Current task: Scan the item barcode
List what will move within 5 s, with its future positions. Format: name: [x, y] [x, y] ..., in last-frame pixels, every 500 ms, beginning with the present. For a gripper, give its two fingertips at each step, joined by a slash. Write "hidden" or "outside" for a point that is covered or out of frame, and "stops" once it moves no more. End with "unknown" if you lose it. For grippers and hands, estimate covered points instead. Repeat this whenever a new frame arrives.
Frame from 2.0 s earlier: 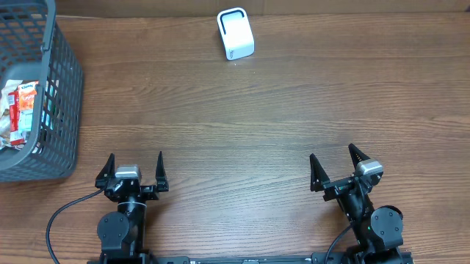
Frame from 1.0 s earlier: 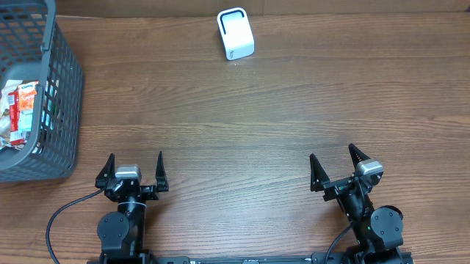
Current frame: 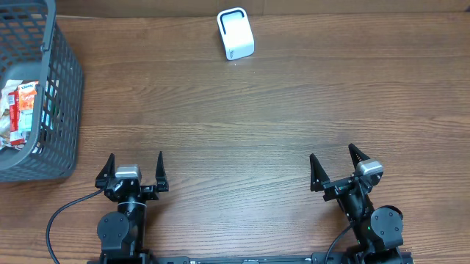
robot's left gripper: [117, 155]/[157, 154] [117, 155]/[157, 154] [117, 155]/[157, 154] [117, 155]/[157, 154] [117, 155]/[157, 154] [117, 155]/[157, 154] [117, 155]/[157, 154] [120, 156]/[161, 155] [76, 173]/[133, 174] [53, 174]/[120, 179] [99, 104]/[150, 108]

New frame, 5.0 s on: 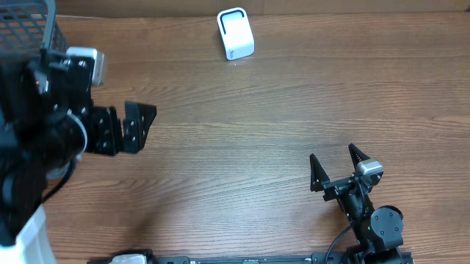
teal wipes packet: hidden hidden [31, 114] [31, 114] [31, 114] [31, 114] [31, 114] [31, 115] [25, 109] [19, 80] [76, 70]
orange tissue pack: hidden hidden [28, 96] [28, 96] [28, 96] [28, 96] [28, 96] [28, 96] [28, 97] hidden [91, 43]
robot's left gripper: [99, 104]/[150, 108] [31, 42]/[95, 37] outside/[19, 47] outside outside/[36, 83] [16, 109]/[50, 93] [29, 117]/[59, 101] [41, 118]/[61, 108] [41, 115]/[56, 108] outside/[5, 68] [38, 56]/[65, 50]

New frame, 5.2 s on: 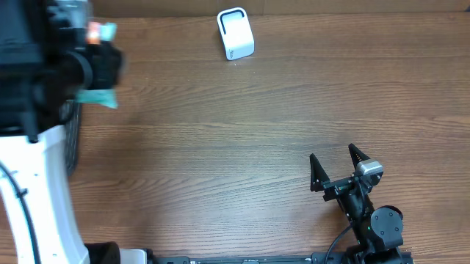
teal wipes packet: [98, 66] [213, 108] [272, 144] [285, 156] stops
orange tissue pack: [91, 43] [217, 89] [272, 120] hidden hidden hidden hidden hidden hidden hidden [295, 142]
robot's left gripper: [93, 61]/[119, 59] [205, 100]/[225, 103] [267, 136]/[284, 143] [281, 145]/[297, 153] [275, 144]/[307, 159] [282, 131]/[316, 147] [287, 134]/[306, 143] [285, 132]/[301, 141] [274, 132]/[303, 148] [275, 121]/[308, 140] [280, 116]/[311, 134]

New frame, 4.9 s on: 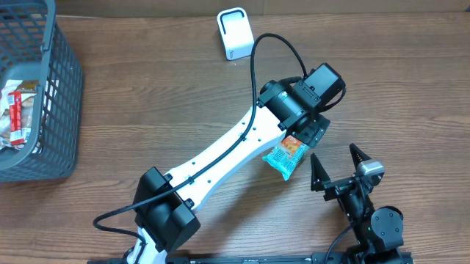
teal wipes packet: [287, 156] [287, 156] [289, 156] [289, 155] [286, 155] [277, 151] [268, 148] [258, 144] [255, 155] [254, 163] [255, 165]
orange tissue pack: [295, 142] hidden hidden hidden hidden hidden hidden hidden hidden [260, 135] [260, 134]
robot's left gripper: [282, 114]/[312, 131] [272, 126]/[304, 146] [272, 135]/[303, 153] [276, 139]/[299, 153] [276, 140]/[298, 153] [278, 142]/[295, 152] [275, 136]/[291, 145] [248, 133]/[266, 139] [239, 147]/[257, 149] [246, 159]/[265, 159] [234, 155]/[257, 156]

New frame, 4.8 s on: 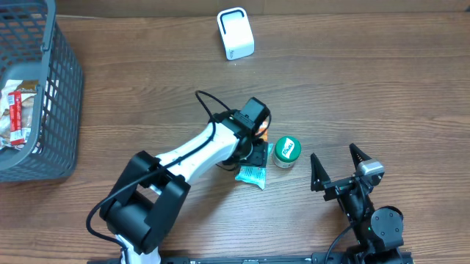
orange tissue pack: [260, 134] [260, 134] hidden hidden hidden hidden hidden [227, 133] [227, 133] hidden hidden
robot's left gripper: [239, 160]/[262, 160] [243, 137]/[261, 138] [252, 126]/[267, 127] [252, 131]/[265, 133] [248, 135]/[261, 136] [234, 134]/[249, 136] [215, 136]/[231, 137] [218, 123]/[234, 124] [223, 130]/[237, 131] [222, 133]/[234, 134] [225, 133]/[225, 133]

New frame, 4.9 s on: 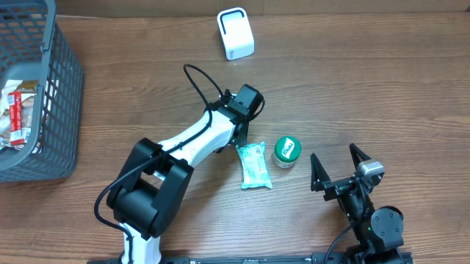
orange tissue pack: hidden [225, 131] [235, 128] [241, 125] [241, 125] [243, 126] [245, 126] [245, 126] hidden hidden hidden
robot's left gripper: [225, 133]/[225, 133] [227, 131]/[227, 131] [237, 128]/[237, 128] [247, 129]/[247, 129] [240, 124]/[240, 124] [231, 125]/[233, 123] [227, 126]/[232, 123] [252, 126]/[260, 127] [241, 122]/[249, 123] [242, 122]/[251, 123] [241, 125]/[252, 126]

